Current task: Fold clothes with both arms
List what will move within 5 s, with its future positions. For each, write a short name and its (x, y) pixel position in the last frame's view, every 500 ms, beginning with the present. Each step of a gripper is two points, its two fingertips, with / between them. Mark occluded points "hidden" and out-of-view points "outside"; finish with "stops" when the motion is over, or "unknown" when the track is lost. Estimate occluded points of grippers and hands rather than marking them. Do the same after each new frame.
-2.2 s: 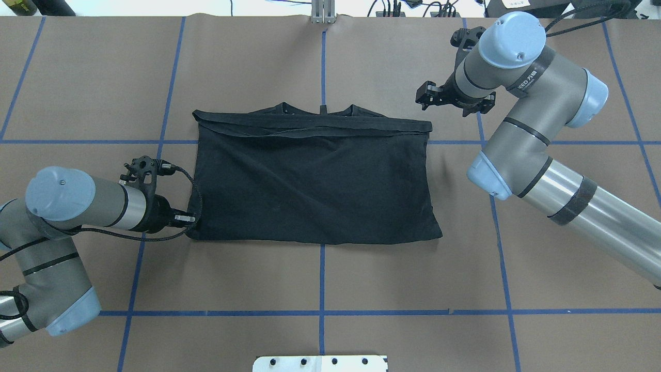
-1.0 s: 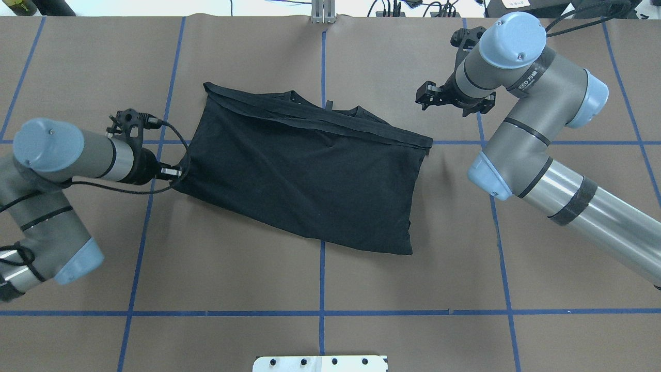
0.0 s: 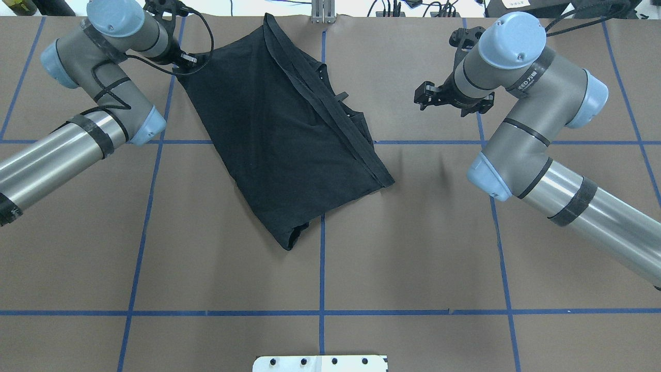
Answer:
black T-shirt: (284, 129) (284, 129) (284, 129) (284, 129) (284, 129) (284, 129) (284, 129) (284, 129) (286, 138) (291, 163) (297, 177)
robot's left gripper: (183, 66)/(187, 67) (134, 60)/(155, 68) (105, 66)/(135, 79) (103, 68)/(133, 81) stops
robot's right gripper: (422, 107)/(460, 113) (407, 113)/(444, 118) (361, 111)/(396, 116) (351, 116)/(382, 120) (352, 119)/(375, 122) (349, 122)/(370, 124) (346, 124)/(366, 126) (355, 124)/(358, 125) (354, 134)/(355, 134) (349, 189)/(350, 189) (361, 212)/(362, 212)

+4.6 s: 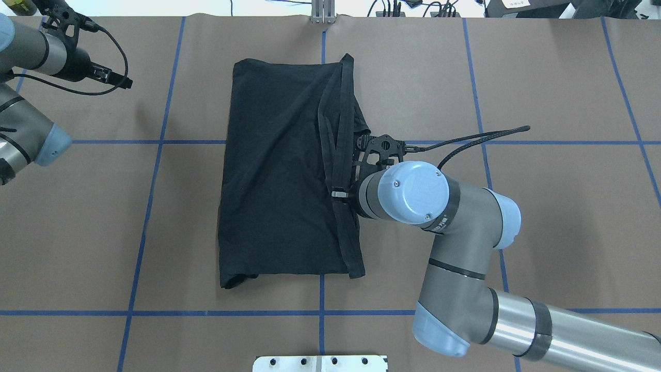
black T-shirt: (292, 170) (299, 179) (299, 180) (299, 180) (299, 180) (299, 180) (299, 180) (312, 180) (321, 181) stops
robot's right gripper: (351, 199)/(352, 199) (363, 213)/(365, 213) (349, 200)/(380, 202) (327, 192)/(366, 192) (318, 169)/(355, 162) (334, 170)/(369, 158) (346, 172)/(379, 158) (383, 174)/(417, 158) (390, 169)/(425, 152) (401, 174)/(438, 160) (399, 185)/(438, 174)

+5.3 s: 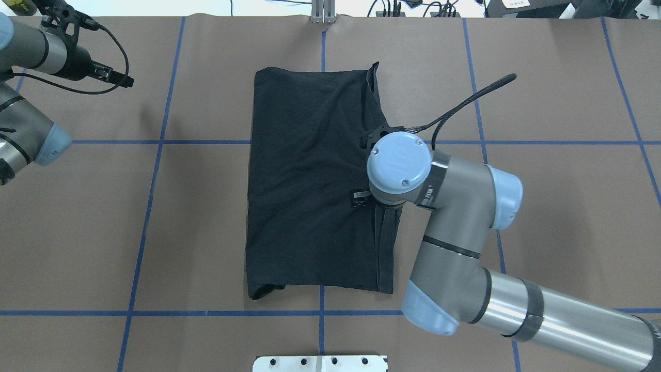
robot's right gripper: (367, 202)/(407, 195) (364, 214)/(402, 207) (371, 221)/(408, 213) (381, 223)/(418, 214) (395, 225)/(432, 215) (416, 232)/(454, 221) (405, 221)/(444, 209) (376, 168)/(415, 160) (367, 132)/(404, 125) (374, 115)/(410, 108) (399, 107)/(433, 97)

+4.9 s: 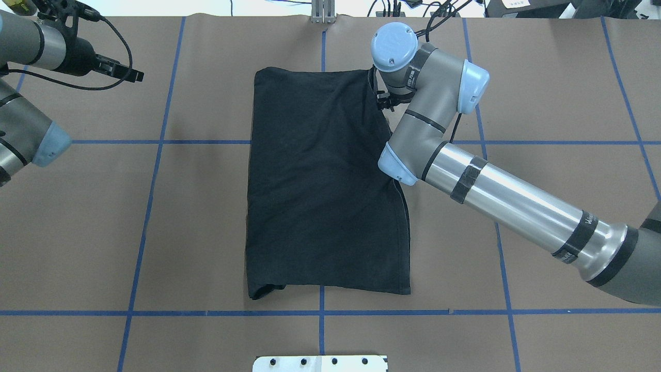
robot's left gripper: (113, 64)/(142, 77) (114, 68)/(143, 80) (114, 98)/(144, 101) (149, 178)/(179, 174) (200, 244)/(230, 232) (236, 268)/(267, 250) (242, 291)/(275, 275) (250, 292)/(272, 281) (260, 282)/(262, 281) (254, 282)/(266, 277) (260, 280)/(261, 280)
robot's right gripper: (394, 108)/(428, 99) (401, 98)/(435, 89) (395, 113)/(432, 109) (393, 166)/(434, 168) (385, 216)/(428, 219) (377, 224)/(419, 227) stops

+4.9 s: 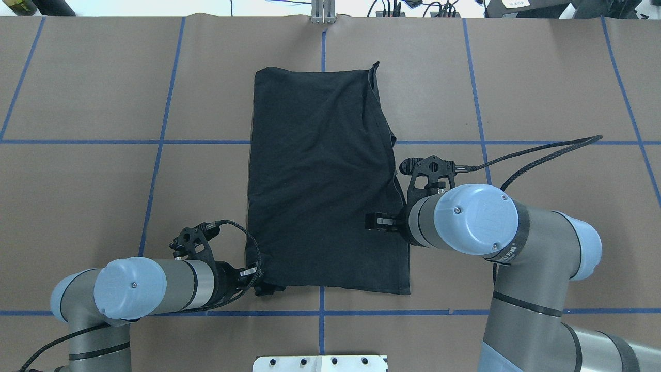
black T-shirt: (324, 182) (324, 182) (324, 182) (324, 182) (324, 182) (324, 182) (324, 182) (324, 182) (324, 182) (324, 183) (325, 206)
robot's left gripper: (260, 280)/(261, 280) (261, 280)/(262, 280) (261, 281)/(262, 281) (261, 281)/(262, 281) (261, 281)/(262, 281) (261, 281)/(262, 281) (261, 282)/(262, 281) (261, 282)/(262, 281) (263, 281)/(263, 281) (261, 285)/(262, 285) (241, 295)/(242, 295)
robot's right gripper: (376, 224)/(419, 227) (375, 221)/(416, 224) (377, 215)/(416, 218) (379, 213)/(414, 216) (380, 215)/(411, 217) (380, 219)/(407, 221) (381, 221)/(406, 222) (389, 221)/(395, 222) (390, 220)/(392, 220) (387, 218)/(388, 219) (387, 244)/(389, 244)

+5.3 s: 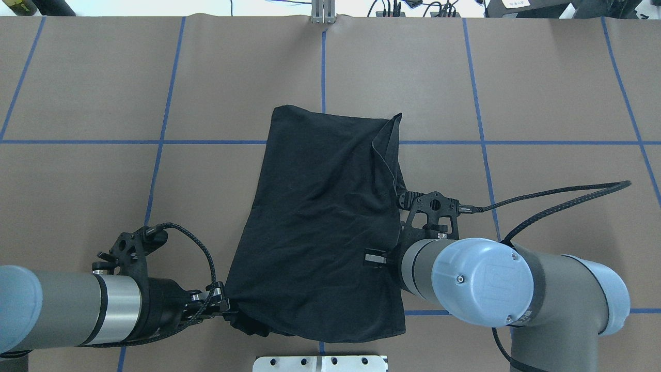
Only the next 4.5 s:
black T-shirt: (324, 226) (327, 209) (327, 189) (327, 171) (326, 164) (326, 160) (330, 156) stops
robot's left gripper: (235, 304)/(236, 304) (251, 248)/(251, 248) (259, 187)/(260, 186) (259, 141)/(260, 141) (263, 115)/(264, 114) (271, 110)/(272, 110) (280, 104)/(281, 103) (254, 89)/(282, 80) (195, 97)/(230, 91) (184, 103)/(219, 99)
robot's right gripper: (386, 258)/(388, 258) (385, 239)/(387, 239) (387, 205)/(389, 205) (390, 177)/(392, 177) (387, 157)/(388, 157) (378, 142)/(379, 143) (379, 128)/(380, 129) (380, 106)/(397, 110) (353, 96)/(392, 106) (320, 163)/(354, 167)

